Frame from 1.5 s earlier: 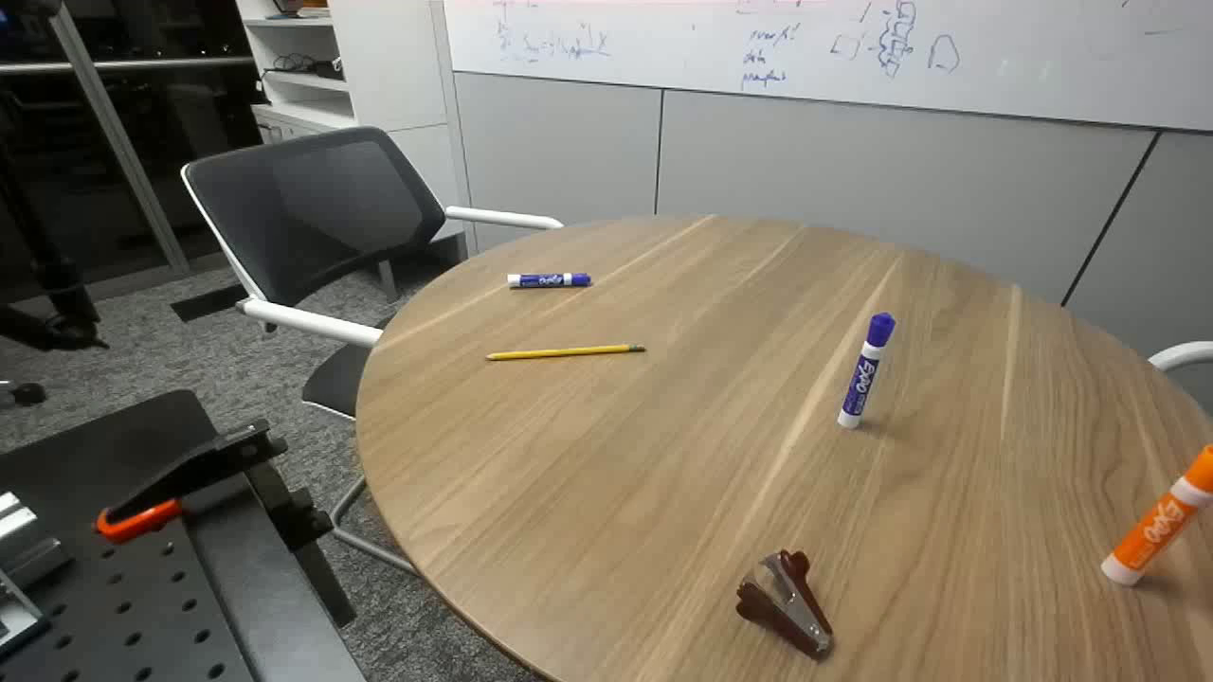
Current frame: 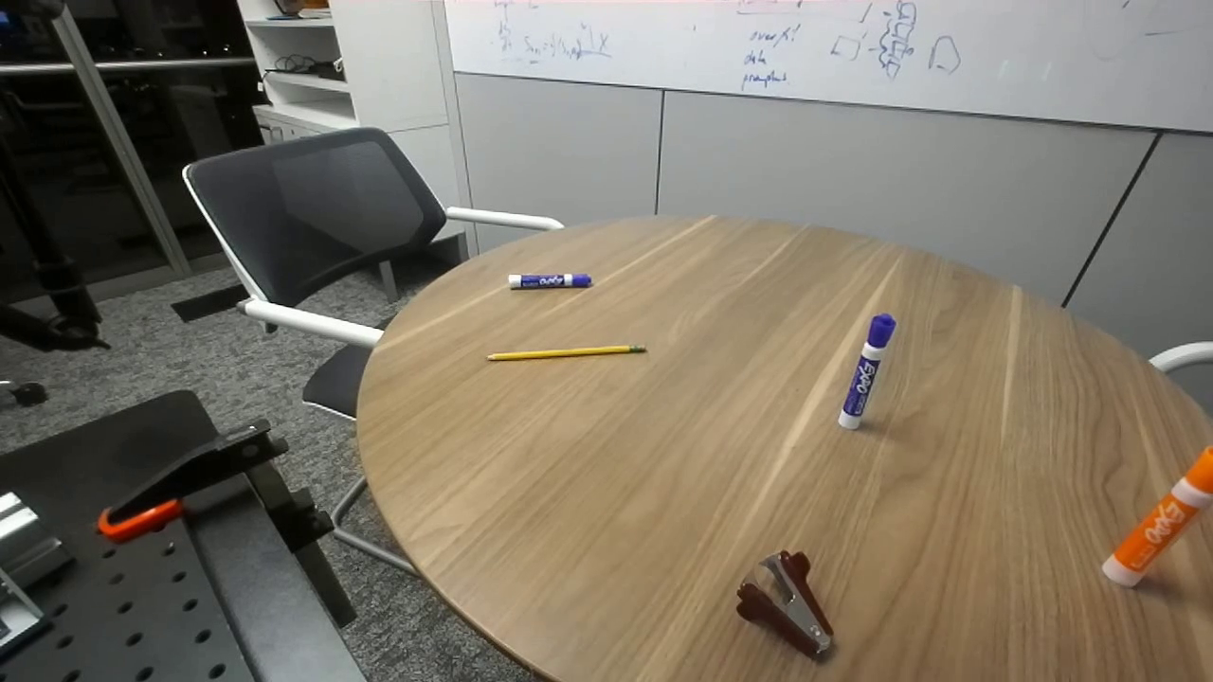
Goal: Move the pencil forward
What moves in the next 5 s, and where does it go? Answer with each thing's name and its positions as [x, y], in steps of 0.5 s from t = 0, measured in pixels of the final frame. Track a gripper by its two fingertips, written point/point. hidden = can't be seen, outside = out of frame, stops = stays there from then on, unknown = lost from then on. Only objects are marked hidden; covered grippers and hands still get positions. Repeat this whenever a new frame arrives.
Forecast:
yellow pencil: [567, 352] [567, 352] [567, 352] [567, 352] [567, 352] [567, 353] [562, 351] [527, 326] [459, 360] [532, 435] [603, 487]
gripper: outside [480, 263]/[440, 215] [541, 341]/[513, 295] [572, 352]/[550, 311] [574, 371]/[557, 331] [571, 376]/[561, 350] [565, 358]/[564, 354] [532, 330]/[531, 327] [471, 364]/[469, 361] [540, 438]/[537, 432] [607, 489]/[603, 483]

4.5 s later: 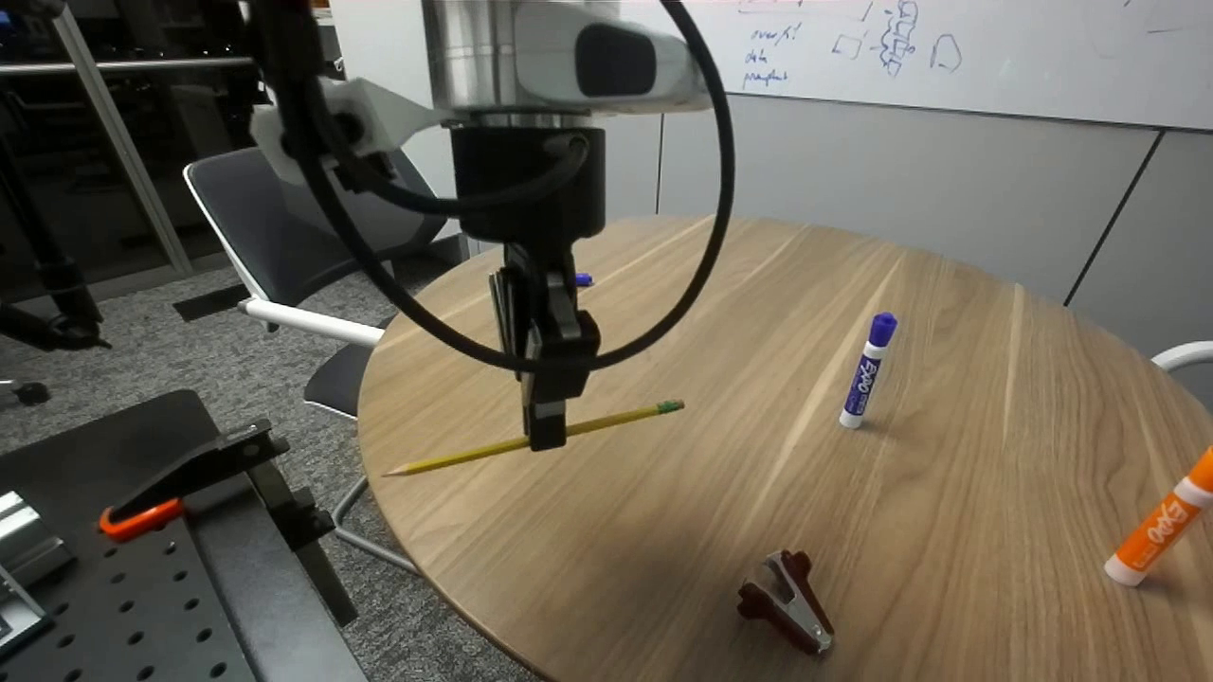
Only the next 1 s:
yellow pencil: [536, 439] [604, 487] [631, 496]
gripper: [546, 442]/[543, 436] [609, 491]/[606, 485] [636, 499]/[632, 494]

